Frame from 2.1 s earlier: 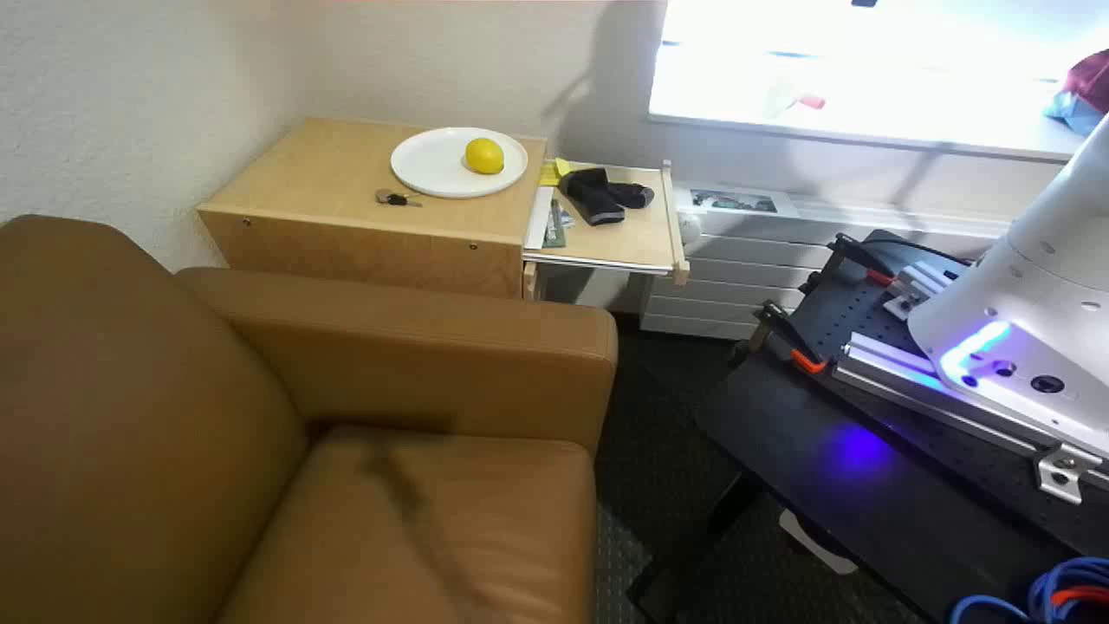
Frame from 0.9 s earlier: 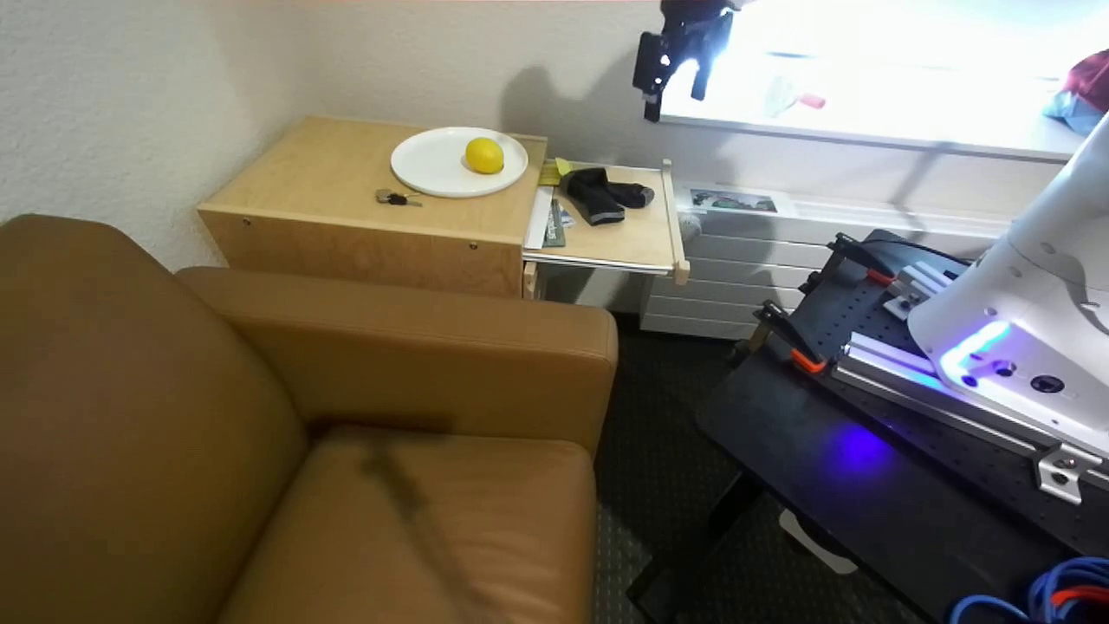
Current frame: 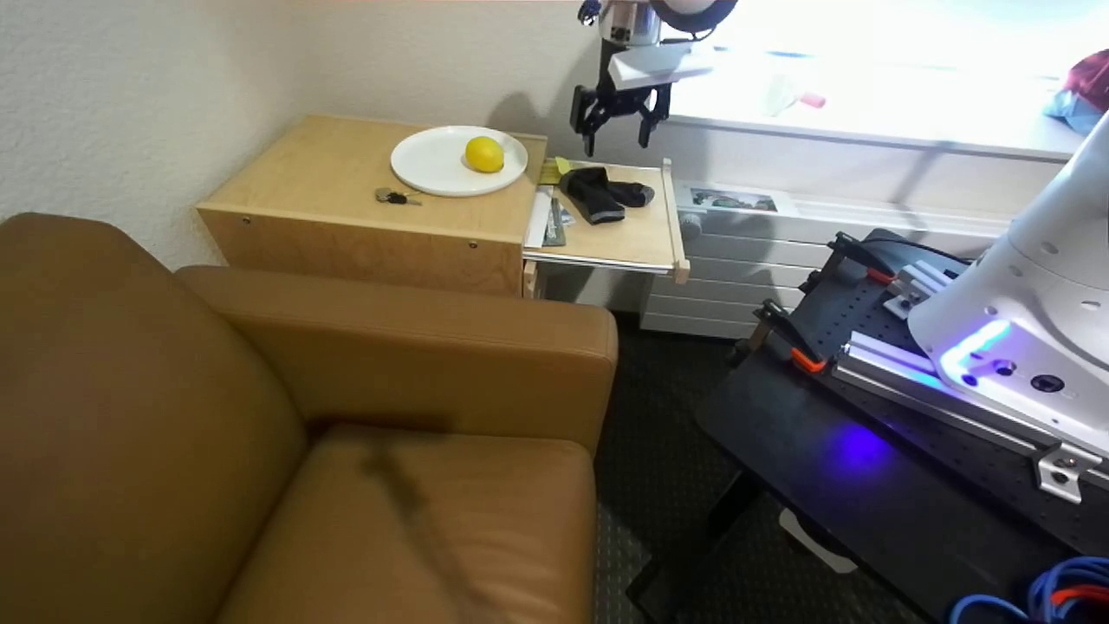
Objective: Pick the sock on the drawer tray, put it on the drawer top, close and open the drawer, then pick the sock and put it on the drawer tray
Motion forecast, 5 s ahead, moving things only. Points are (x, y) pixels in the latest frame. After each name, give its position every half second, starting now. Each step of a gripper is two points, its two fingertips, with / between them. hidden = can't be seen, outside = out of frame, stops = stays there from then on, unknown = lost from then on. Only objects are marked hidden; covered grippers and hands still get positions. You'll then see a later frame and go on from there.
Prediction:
black sock: (601, 194) (601, 194) (603, 195) (605, 196) (612, 192) (637, 160) (620, 88) (570, 43) (546, 52) (492, 120) (474, 145)
gripper: (638, 144)/(589, 153) (616, 181)/(570, 182) (618, 184)/(573, 187) (610, 204)/(574, 206) (610, 202)/(596, 202) (639, 155)/(636, 156) (641, 61)/(638, 62) outside (539, 13)/(537, 12) (479, 102)/(476, 102) (435, 116)/(432, 115)

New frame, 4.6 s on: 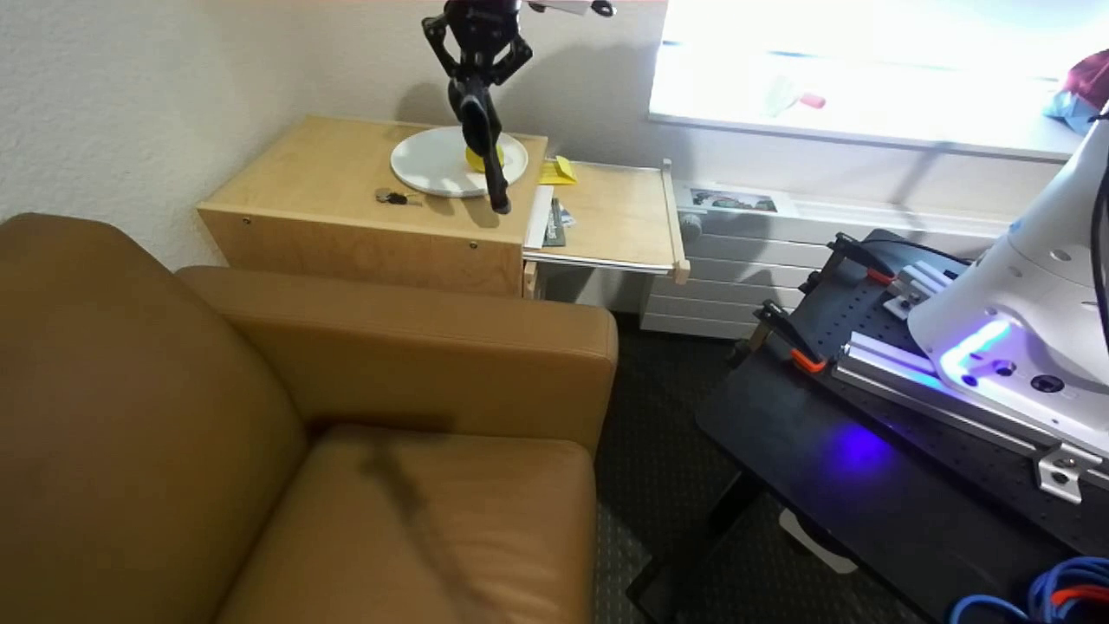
black sock: (482, 133) (472, 148) (462, 162) (454, 174) (449, 184) stops
gripper: (467, 109)/(463, 109) (432, 118)/(429, 118) (443, 131)/(440, 130) (443, 168)/(440, 167) (442, 174)/(438, 173) (453, 163)/(420, 156) (525, 103)/(468, 100) (631, 96)/(576, 99) (656, 118)/(605, 115) (669, 117)/(623, 110) (743, 142)/(704, 134)

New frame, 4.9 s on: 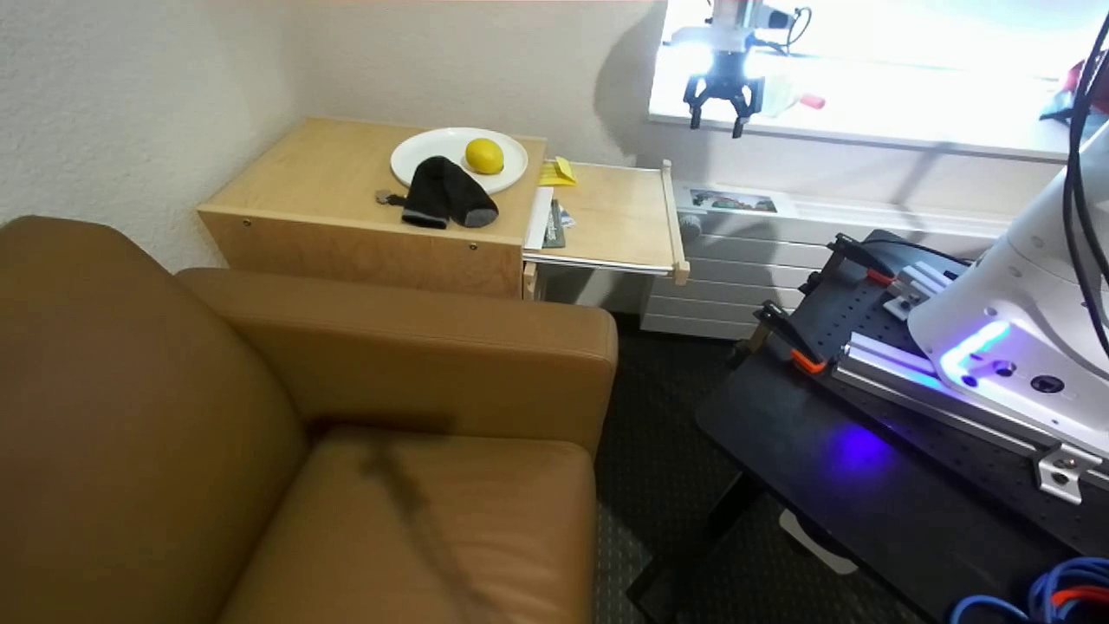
wooden drawer tray: (605, 218) (605, 218) (605, 218) (604, 218) (589, 217) (544, 213) (503, 209) (479, 207) stops
gripper: (736, 138)/(697, 129) (780, 172)/(736, 169) (780, 182)/(736, 180) (743, 219)/(705, 212) (704, 235)/(670, 220) (659, 231)/(625, 214) (619, 247)/(576, 232) (626, 235)/(580, 223) (631, 233)/(585, 221) (636, 172)/(600, 147) (635, 163)/(599, 135)

